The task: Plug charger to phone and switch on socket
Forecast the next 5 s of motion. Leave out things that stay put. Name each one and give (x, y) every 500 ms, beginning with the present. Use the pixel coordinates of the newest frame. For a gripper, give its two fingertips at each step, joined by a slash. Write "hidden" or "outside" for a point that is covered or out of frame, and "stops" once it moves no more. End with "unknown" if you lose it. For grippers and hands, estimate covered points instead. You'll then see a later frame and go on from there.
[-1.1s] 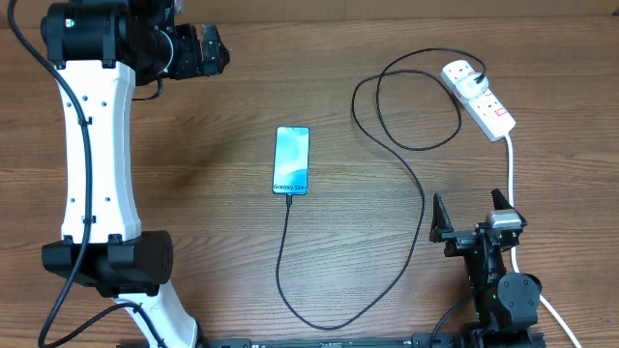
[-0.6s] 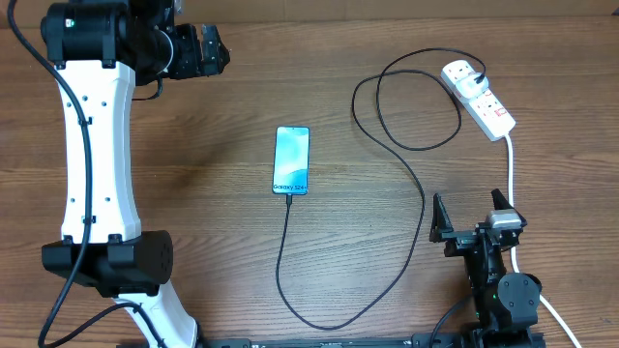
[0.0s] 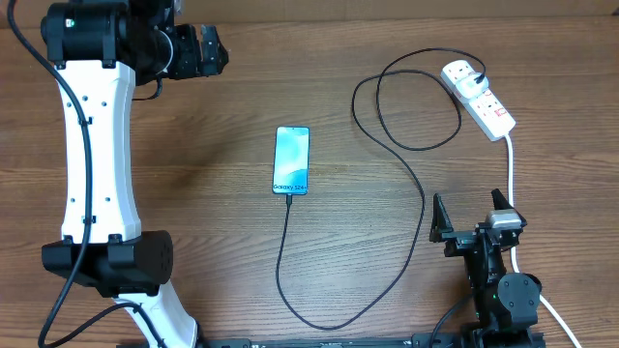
robot's left gripper: (171, 69)/(222, 60) (141, 93)/(200, 86) (146, 173)/(204, 166) (153, 186)/(208, 178) (149, 226)/(206, 222) (165, 211)/(220, 216) (169, 207)/(223, 214) (153, 203)/(207, 200) (140, 211)/(193, 201) stops

